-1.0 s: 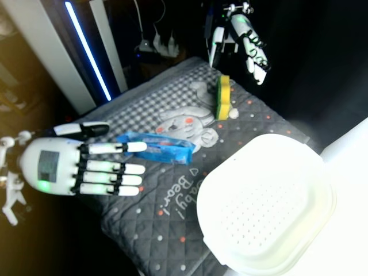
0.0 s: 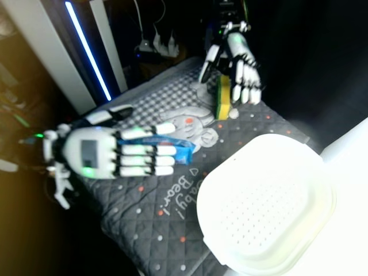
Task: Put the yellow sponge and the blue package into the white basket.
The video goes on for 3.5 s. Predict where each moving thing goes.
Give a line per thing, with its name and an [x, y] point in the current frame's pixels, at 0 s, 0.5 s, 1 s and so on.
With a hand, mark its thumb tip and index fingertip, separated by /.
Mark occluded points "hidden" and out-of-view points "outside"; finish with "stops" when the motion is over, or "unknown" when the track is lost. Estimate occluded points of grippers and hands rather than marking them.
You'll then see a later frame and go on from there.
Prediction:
yellow and green sponge: [223, 98] [219, 98] [220, 95] [246, 100] [269, 108] [279, 135] [289, 162] [294, 178]
blue plastic package: [156, 148] [156, 148] [159, 150] [193, 155] [222, 162] [232, 179] [242, 197] [248, 208]
left robot hand: [133, 110]/[174, 128] [151, 133]/[190, 145] [163, 141]/[191, 144] [194, 140]/[223, 143] [219, 141]/[251, 147] [221, 146]/[263, 163] [223, 151]/[275, 180] [224, 155]/[282, 190]
right robot hand: [201, 82]/[235, 102] [202, 93]/[228, 113] [209, 97]/[219, 107] [234, 93]/[248, 113] [253, 93]/[274, 122] [250, 112]/[289, 142] [246, 131]/[303, 162] [244, 142]/[312, 174]

